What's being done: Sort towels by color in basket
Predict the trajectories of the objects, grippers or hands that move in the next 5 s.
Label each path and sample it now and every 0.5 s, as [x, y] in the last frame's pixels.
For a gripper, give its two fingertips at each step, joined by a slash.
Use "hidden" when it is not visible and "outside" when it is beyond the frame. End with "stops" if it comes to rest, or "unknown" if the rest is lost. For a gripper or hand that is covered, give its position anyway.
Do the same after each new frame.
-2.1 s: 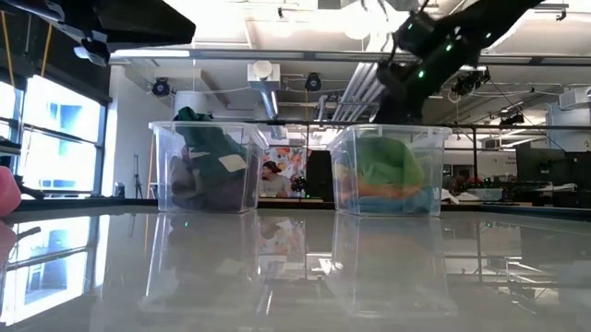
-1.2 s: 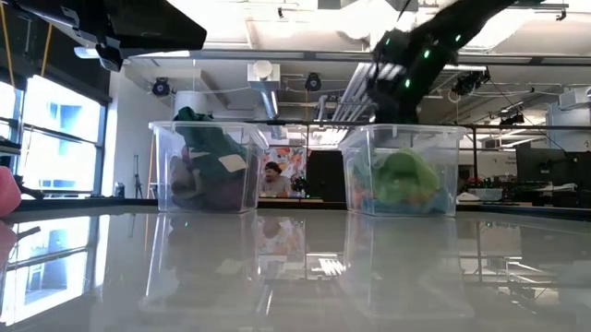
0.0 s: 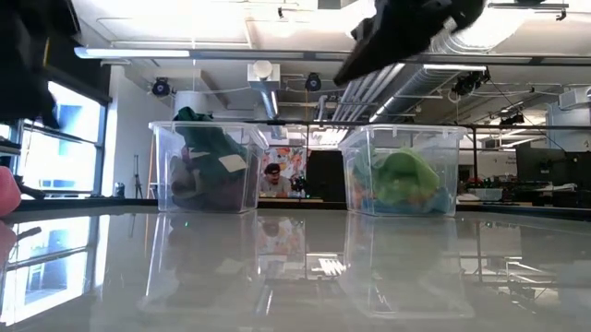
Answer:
pink towel: [4, 192] [4, 192] [4, 192] [73, 177] [143, 162] [201, 160] [208, 205] [219, 188] [332, 108] [381, 95] [387, 127]
robot's left gripper: [68, 117]/[63, 111] outside outside outside [5, 197]/[4, 197] [178, 108]/[178, 108] [200, 179]/[200, 179] [169, 145]/[171, 137] [148, 154]/[151, 149] [180, 157]/[185, 153] [195, 159]/[202, 155]
robot's right gripper: [343, 80]/[338, 81] [355, 98]/[351, 98] [353, 97]/[349, 98] [354, 97]/[350, 98] [353, 98]/[350, 99] [260, 138]/[258, 138] [190, 212]/[201, 200] [214, 235]/[215, 234] [336, 170]/[336, 170] [374, 49]/[375, 49] [387, 126]/[390, 126]

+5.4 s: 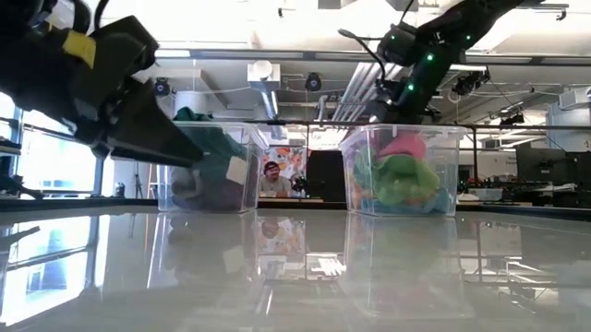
robot's left gripper: [196, 161]/[202, 157] [195, 163]/[202, 159] [195, 163]/[202, 159] [196, 162]/[203, 158] [198, 160]/[204, 156] [198, 159]/[205, 154] [221, 106]/[227, 95] outside [138, 28]/[127, 8] [142, 48]/[138, 41] [148, 57]/[148, 57]
robot's right gripper: [382, 145]/[392, 144] [381, 150]/[393, 149] [395, 130]/[405, 134] [373, 118]/[383, 119] [381, 166]/[381, 166] [383, 107]/[388, 109] [398, 12]/[394, 22] outside/[435, 5] outside [528, 14]/[509, 31] [489, 53]/[481, 60]

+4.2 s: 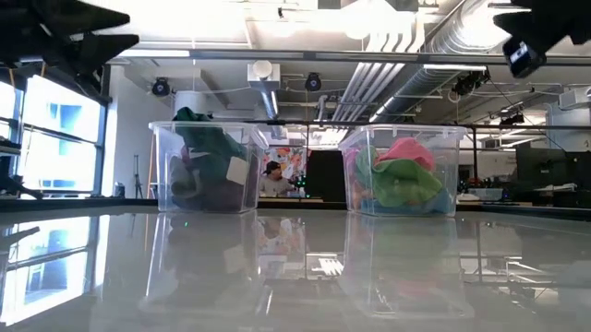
robot's left gripper: [139, 36]/[131, 20] [147, 55]/[146, 53] [147, 57]/[147, 57] [142, 71]/[142, 71] stops
robot's right gripper: outside/[494, 17] [527, 21]/[508, 35] [474, 77]/[469, 82] [467, 121]/[467, 121] [473, 90]/[473, 90] [482, 69]/[482, 69] [469, 81]/[469, 81] stops

